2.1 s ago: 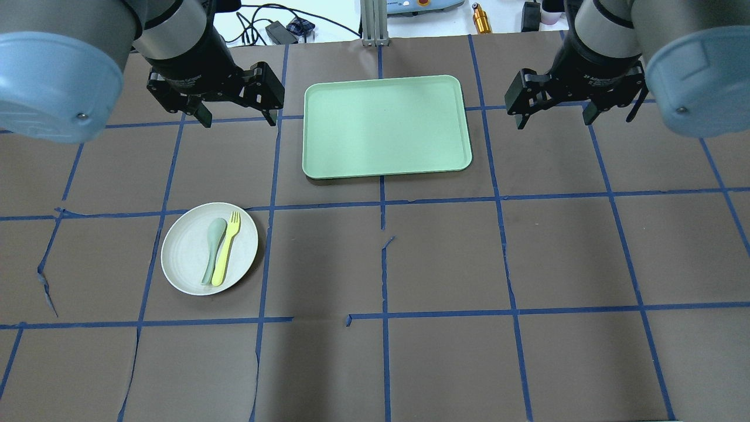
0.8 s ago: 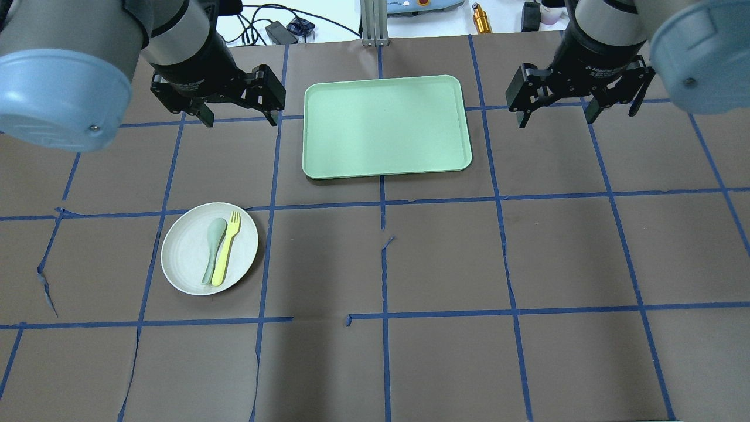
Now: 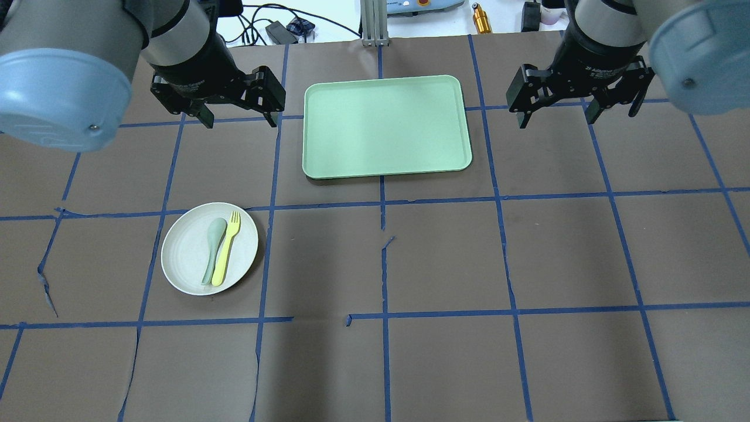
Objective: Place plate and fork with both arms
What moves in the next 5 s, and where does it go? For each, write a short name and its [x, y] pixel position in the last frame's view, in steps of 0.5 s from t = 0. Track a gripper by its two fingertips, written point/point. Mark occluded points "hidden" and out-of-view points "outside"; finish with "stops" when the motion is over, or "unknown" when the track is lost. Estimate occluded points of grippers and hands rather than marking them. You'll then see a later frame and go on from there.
white round plate: [210, 249] [210, 249] [210, 249] [210, 249] [210, 249] [207, 249] [220, 227] [247, 190] [306, 147] [348, 125] [370, 117]
yellow plastic fork: [226, 249] [226, 249] [226, 249] [226, 249] [226, 249] [224, 249] [236, 227] [262, 191] [319, 148] [359, 126] [379, 118]
pale green spoon: [213, 250] [213, 250] [213, 250] [213, 250] [213, 250] [211, 250] [223, 229] [248, 195] [304, 155] [344, 133] [367, 125]
robot's left gripper: [214, 123]/[273, 121] [209, 126]/[267, 124] [152, 172]/[204, 170] [128, 232]/[171, 232] [146, 251]/[175, 248] [162, 254]/[170, 253] [168, 241]/[171, 240] [204, 197]/[206, 197] [285, 139]/[287, 139] [331, 123]/[332, 122] [337, 122]/[338, 121]

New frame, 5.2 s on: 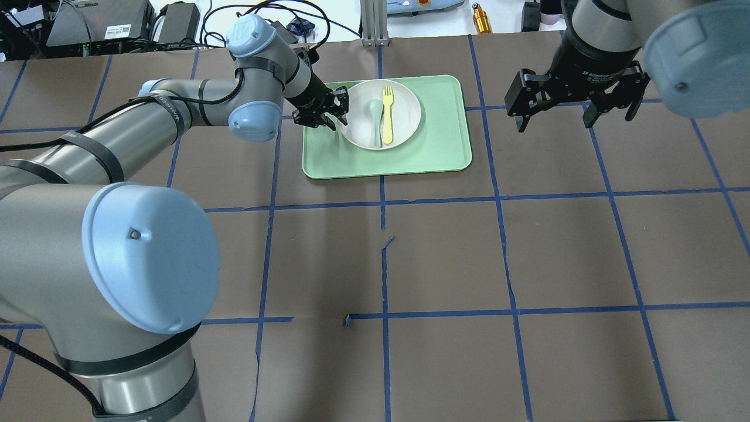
robot's left gripper: [336, 124]/[341, 121] [305, 122]/[338, 109] [269, 140]/[312, 132] [213, 127]/[269, 123] [198, 122]/[257, 119] [199, 127]/[259, 124] [199, 129]/[258, 126] [199, 131]/[259, 127] [200, 135]/[260, 132] stops
robot's right gripper: [523, 126]/[585, 123] [523, 127]/[585, 123] [524, 128]/[586, 123] [525, 128]/[586, 124] [523, 126]/[583, 120] [484, 99]/[538, 90] [435, 98]/[479, 92] [404, 119]/[438, 116] [393, 111]/[417, 109] [386, 119]/[404, 118] [381, 122]/[399, 121]

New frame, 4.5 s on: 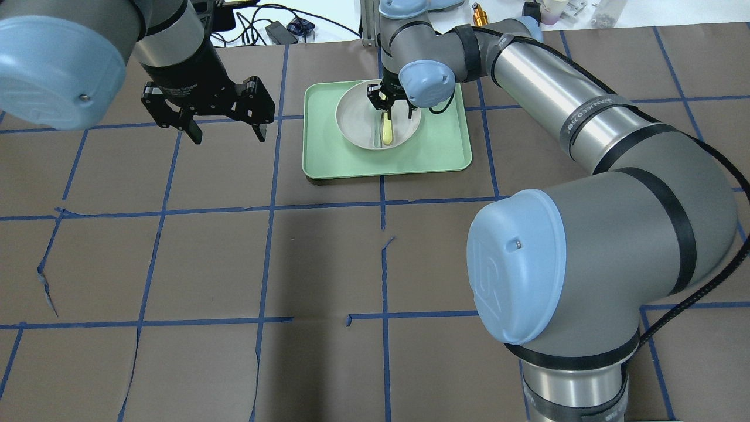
yellow plastic fork: [388, 115] [388, 115] [388, 115] [388, 115] [388, 115] [388, 115] [390, 115] [392, 114] [395, 103] [418, 101] [434, 113]
robot's right gripper: [386, 119]/[404, 118] [381, 122]/[399, 121] [382, 124]/[400, 124] [382, 123]/[399, 123] [382, 118]/[398, 118] [386, 119]/[402, 119] [387, 119]/[403, 118] [388, 122]/[399, 122] [390, 117]/[397, 117] [416, 102]/[423, 102] [434, 123]/[442, 123]

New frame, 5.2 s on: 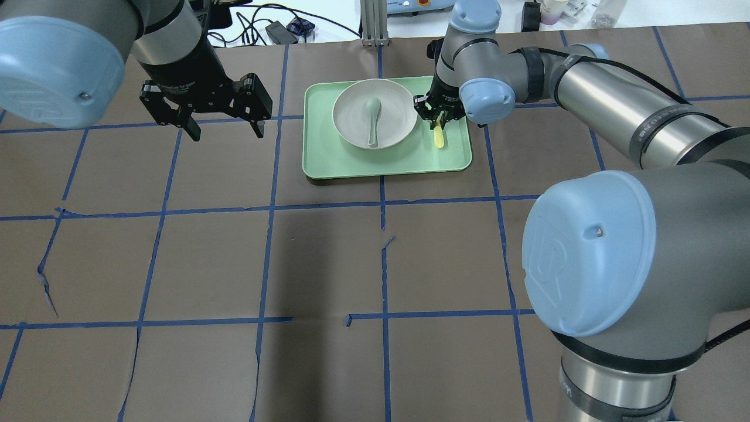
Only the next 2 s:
robot's right gripper: [435, 125]/[442, 125] [435, 108]/[475, 107] [478, 107]/[536, 103] [496, 136]/[562, 131] [488, 142]/[552, 137]

